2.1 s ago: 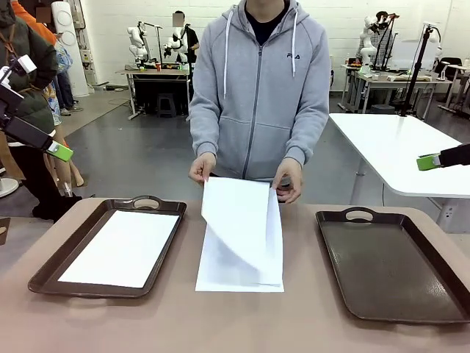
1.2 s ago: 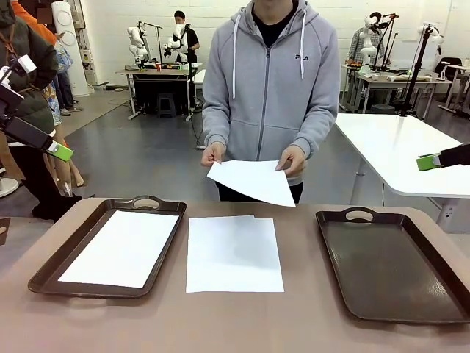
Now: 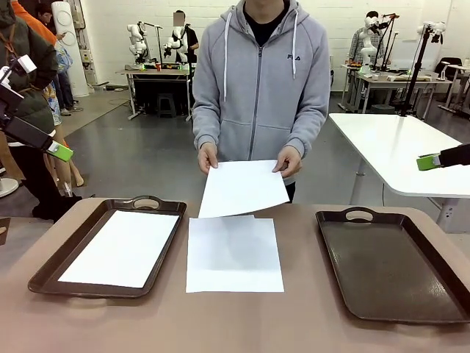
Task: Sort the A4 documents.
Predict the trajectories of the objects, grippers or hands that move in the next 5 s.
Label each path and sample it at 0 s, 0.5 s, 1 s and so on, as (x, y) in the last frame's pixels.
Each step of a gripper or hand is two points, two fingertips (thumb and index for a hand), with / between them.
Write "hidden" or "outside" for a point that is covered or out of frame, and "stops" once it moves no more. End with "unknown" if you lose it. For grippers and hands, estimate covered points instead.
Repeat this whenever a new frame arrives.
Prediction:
white A4 sheet: (244, 185) (242, 185) (244, 185) (240, 190) (236, 195) (234, 197) (234, 196) (234, 194) stops
hand on the left: (215, 168)/(210, 171) (213, 168)/(208, 171) (214, 168)/(209, 171) (212, 169)/(207, 173) (211, 171)/(205, 174) (210, 172)/(204, 175) (208, 172)/(203, 175) stops
hand on the right: (273, 171)/(281, 175) (272, 171)/(279, 175) (272, 171)/(280, 175) (314, 184)/(328, 194) (356, 197)/(376, 212) (373, 202)/(395, 220) (370, 201)/(392, 218) (368, 199)/(389, 215) stops
robot's right gripper: (439, 162)/(419, 164) (439, 162)/(419, 164) (439, 162)/(419, 164) (439, 162)/(419, 164) (439, 162)/(419, 164) (439, 162)/(419, 164) (439, 162)/(419, 164) (439, 162)/(419, 164) (438, 164)/(419, 163) (378, 189)/(376, 167) (317, 203)/(313, 179)

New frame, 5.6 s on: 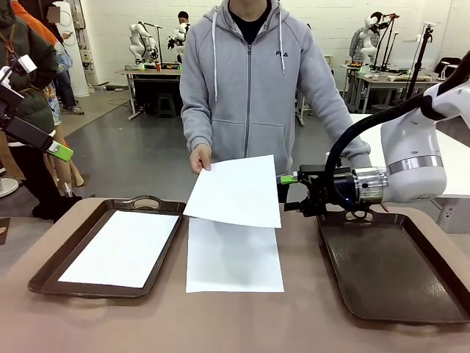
white A4 sheet: (236, 190) (236, 189) (234, 190) (234, 190) (235, 189) (235, 188) (235, 189) (236, 192) (237, 195) (240, 198) (243, 201)
hand on the left: (208, 170)/(202, 173) (207, 170)/(202, 173) (206, 170)/(201, 173) (206, 169)/(201, 172) (206, 169)/(201, 172) (207, 168)/(201, 171) (206, 168)/(201, 172) (205, 170)/(201, 175) (204, 174)/(200, 180) (203, 184)/(198, 189) (201, 194)/(196, 197)
robot's right gripper: (285, 207)/(282, 181) (267, 207)/(266, 180) (255, 204)/(254, 177) (253, 200)/(252, 184) (254, 196)/(254, 187) (254, 192)/(254, 191) stops

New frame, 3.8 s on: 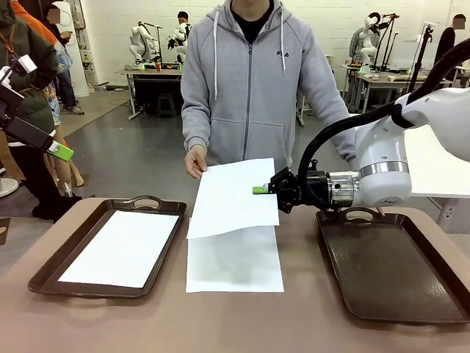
white A4 sheet: (236, 194) (239, 197) (242, 200) (244, 202) stops
hand on the left: (205, 171)/(201, 177) (203, 180)/(199, 185) (202, 190)/(197, 194) (201, 198)/(195, 200) stops

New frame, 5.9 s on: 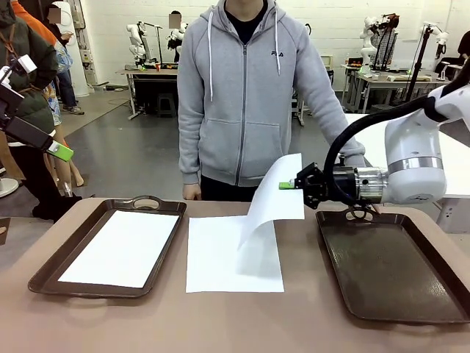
white A4 sheet: (269, 197) (308, 207) (351, 215) (352, 226) (352, 231) (356, 236) (362, 241) (369, 245) (377, 252) stops
robot's right gripper: (278, 186)/(278, 186) (320, 198)/(320, 198) (364, 196)/(364, 196) (366, 211)/(366, 210) (360, 220)/(360, 220) (367, 225)/(367, 225) (376, 229)/(376, 229) (383, 240)/(383, 239) (392, 247)/(392, 246) (396, 246)/(395, 246) (392, 245)/(391, 245)

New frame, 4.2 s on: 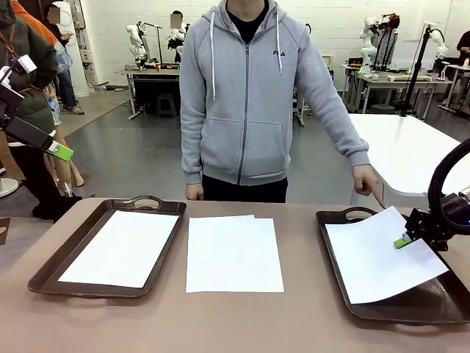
hand on the right: (366, 193)/(386, 209) (366, 193)/(386, 208) (367, 193)/(386, 207) (369, 192)/(383, 208) (300, 183)/(303, 188) (291, 193)/(295, 197) (286, 197)/(290, 201) stops
robot's right gripper: (396, 247)/(395, 247) (393, 246)/(393, 246) (395, 247)/(391, 242) (404, 252)/(391, 237) (418, 252)/(397, 231) (426, 250)/(403, 228) (428, 250)/(405, 228) (428, 250)/(405, 228) (428, 250)/(405, 228) (428, 250)/(405, 228) (430, 247)/(407, 226)

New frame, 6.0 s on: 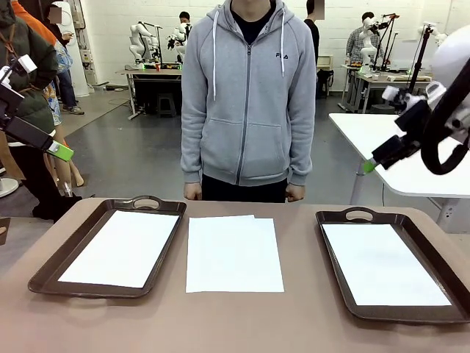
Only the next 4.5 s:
white A4 sheet: (224, 252) (224, 252) (224, 252) (224, 252) (224, 252) (227, 251) (234, 230) (238, 209) (240, 199) (242, 188)
hand on the left: (200, 197)/(194, 199) (200, 197)/(194, 199) (200, 197)/(194, 199) (204, 196)/(199, 199) (211, 202)/(201, 208) (211, 220)/(194, 227) (209, 205)/(200, 210) (211, 190)/(205, 194) (214, 183)/(208, 186) (217, 175)/(211, 178)
hand on the right: (286, 197)/(291, 201) (286, 197)/(291, 201) (286, 197)/(290, 201) (284, 194)/(286, 198) (278, 195)/(281, 204) (273, 211)/(278, 222) (271, 202)/(272, 212) (270, 190)/(273, 199) (270, 183)/(276, 189) (271, 176)/(279, 179)
robot's right gripper: (383, 167)/(365, 169) (381, 148)/(372, 151) (392, 143)/(386, 142) stops

